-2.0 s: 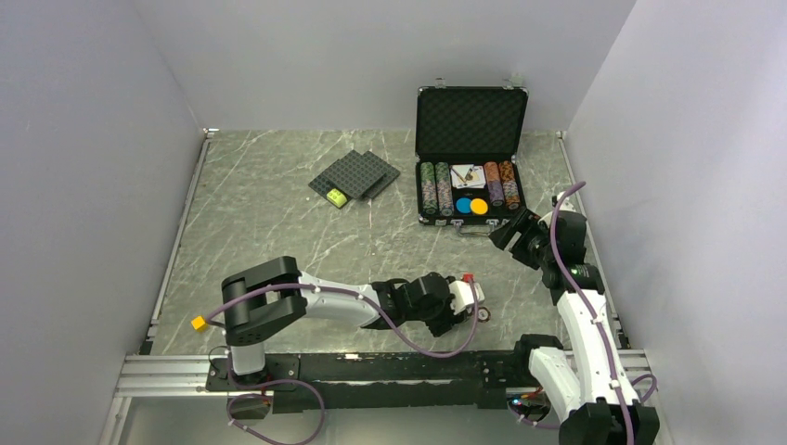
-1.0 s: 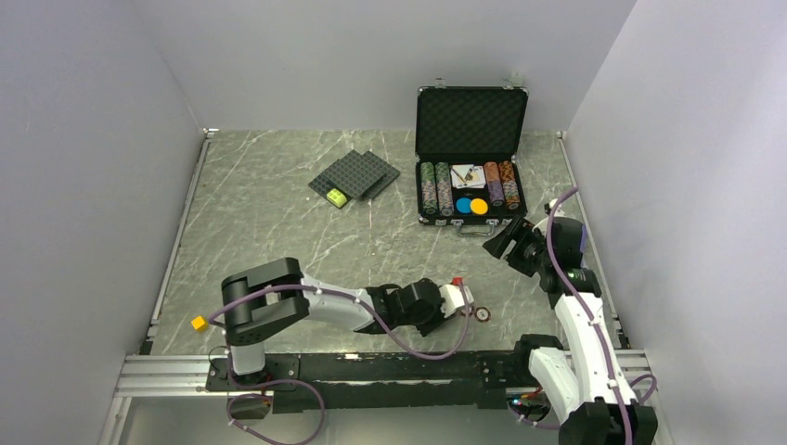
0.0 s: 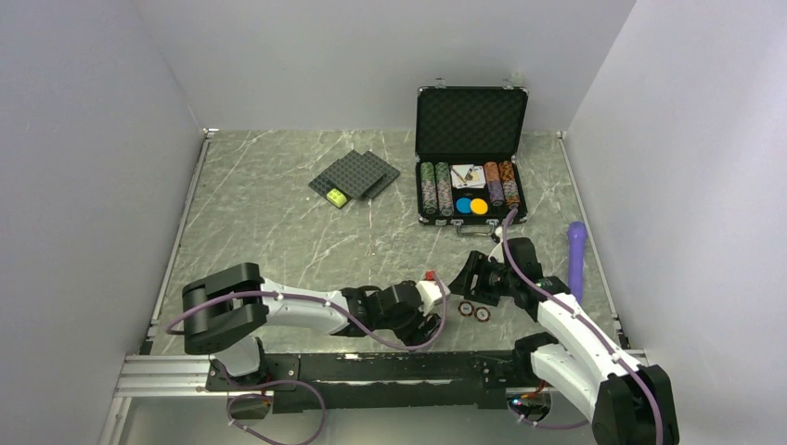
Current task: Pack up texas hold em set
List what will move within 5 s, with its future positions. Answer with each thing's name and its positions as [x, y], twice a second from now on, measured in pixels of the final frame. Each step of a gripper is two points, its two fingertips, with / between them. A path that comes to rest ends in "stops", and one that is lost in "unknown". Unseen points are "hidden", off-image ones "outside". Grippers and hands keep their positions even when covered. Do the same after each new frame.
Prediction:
robot's left gripper: [415, 316]/[429, 339] [427, 313]/[436, 337] [433, 316]/[437, 329] [435, 318]/[439, 326] [434, 315]/[440, 330] [436, 313]/[442, 326] [435, 317]/[439, 326] [422, 306]/[436, 334] [422, 302]/[434, 336] [427, 304]/[438, 335] [432, 308]/[440, 330]
robot's right gripper: [448, 288]/[464, 295] [447, 292]/[463, 299] [447, 294]/[463, 301] [443, 302]/[459, 309] [442, 303]/[457, 310] [442, 303]/[457, 310] [441, 303]/[456, 310] [445, 301]/[462, 308] [448, 291]/[466, 296] [447, 293]/[466, 299] [446, 298]/[464, 303]

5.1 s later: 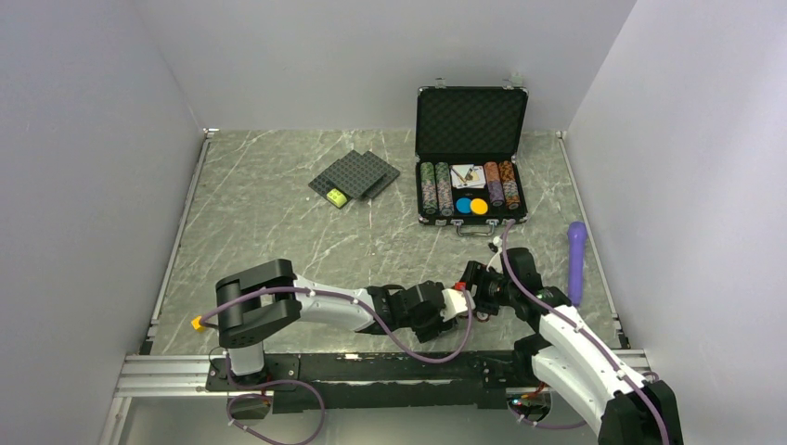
robot's left gripper: [432, 308]/[440, 329] [433, 310]/[439, 323] [424, 307]/[430, 318] [418, 307]/[425, 318] stops
robot's right gripper: [446, 298]/[464, 304] [445, 302]/[463, 308] [445, 302]/[462, 308] [440, 300]/[455, 306] [430, 306]/[443, 314] [424, 305]/[436, 315] [418, 306]/[429, 316] [418, 305]/[427, 314] stops

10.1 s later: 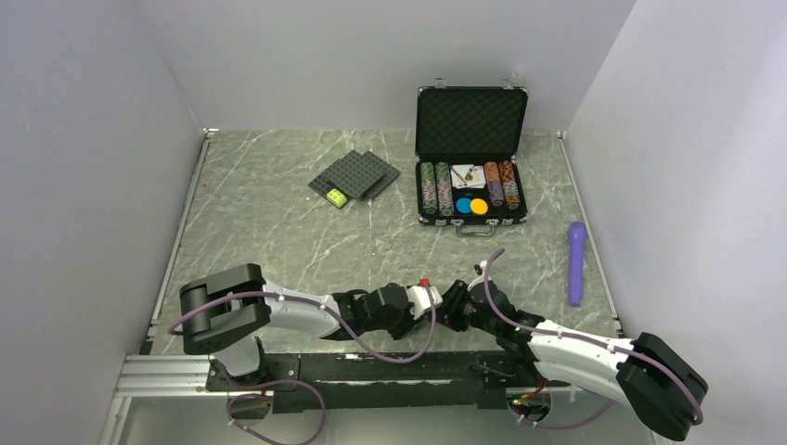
brown poker chip: hidden hidden hidden hidden [418, 282] [468, 244] hidden hidden hidden [512, 207] [512, 207]
robot's left gripper: [412, 314]/[417, 325] [407, 311]/[413, 321] [406, 311]/[413, 321] [405, 311]/[411, 321] [392, 303]/[410, 331] [370, 237]/[397, 257] [342, 212]/[372, 232] stops
robot's right gripper: [422, 308]/[428, 313] [420, 310]/[426, 314] [410, 312]/[416, 316] [407, 314]/[408, 315] [410, 307]/[410, 307] [468, 242]/[468, 242] [520, 226]/[520, 226] [524, 207]/[524, 207] [519, 208]/[519, 208] [516, 202]/[518, 204] [512, 194]/[520, 203]

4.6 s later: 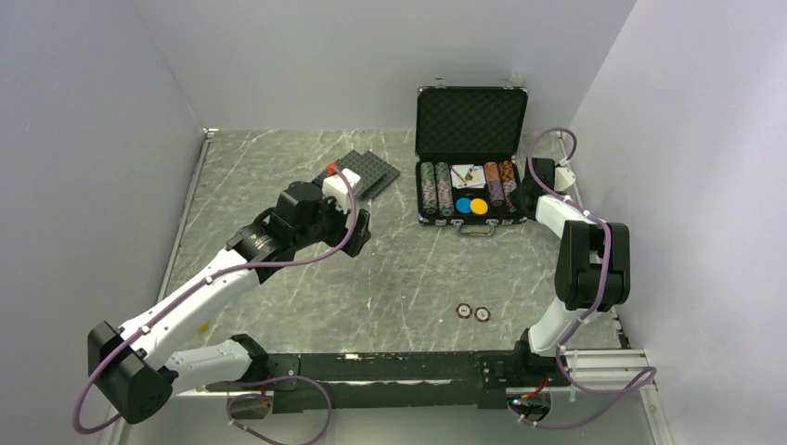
brown and white poker chip: [464, 311] [464, 311] [464, 311] [464, 311] [463, 311] [459, 311] [436, 312] [413, 310] [413, 310] hidden hidden
brown and white poker chip: [482, 313] [482, 313] [482, 313] [482, 313] [481, 313] [480, 313] hidden [469, 305] [469, 305] hidden hidden
robot's left gripper: [341, 214]/[370, 235] [341, 215]/[371, 236] [360, 232]/[383, 253] [365, 234]/[387, 257] [369, 238]/[390, 261] [370, 238]/[391, 263] [370, 239]/[391, 263] [367, 237]/[389, 262] [384, 250]/[402, 279] [413, 299]/[414, 328] [418, 299]/[419, 327]
robot's right gripper: [515, 199]/[518, 203] [510, 191]/[521, 203] [491, 225]/[513, 239] [467, 289]/[493, 298] [467, 305]/[493, 312] [460, 310]/[485, 316] [435, 312]/[459, 315] [402, 303]/[426, 304] [422, 277]/[448, 283] [433, 296]/[455, 304] [430, 297]/[450, 305]

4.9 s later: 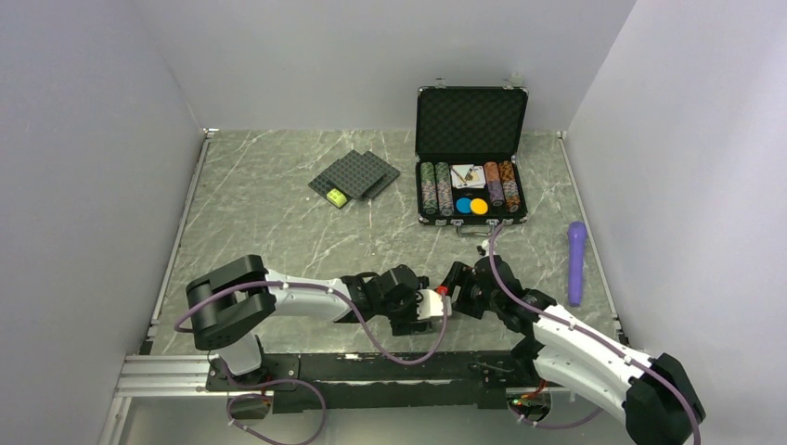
robot's left gripper: [418, 299]/[419, 327] [418, 301]/[418, 326] [417, 300]/[419, 324] [416, 299]/[418, 322] [414, 303]/[416, 319] [414, 310]/[415, 322] stops
robot's right gripper: [430, 296]/[451, 305] [429, 297]/[449, 305] [430, 300]/[450, 309] [430, 301]/[449, 310] [429, 301]/[448, 310] [426, 297]/[444, 307] [417, 304]/[431, 311] [405, 306]/[416, 315] [409, 310]/[418, 319] stops

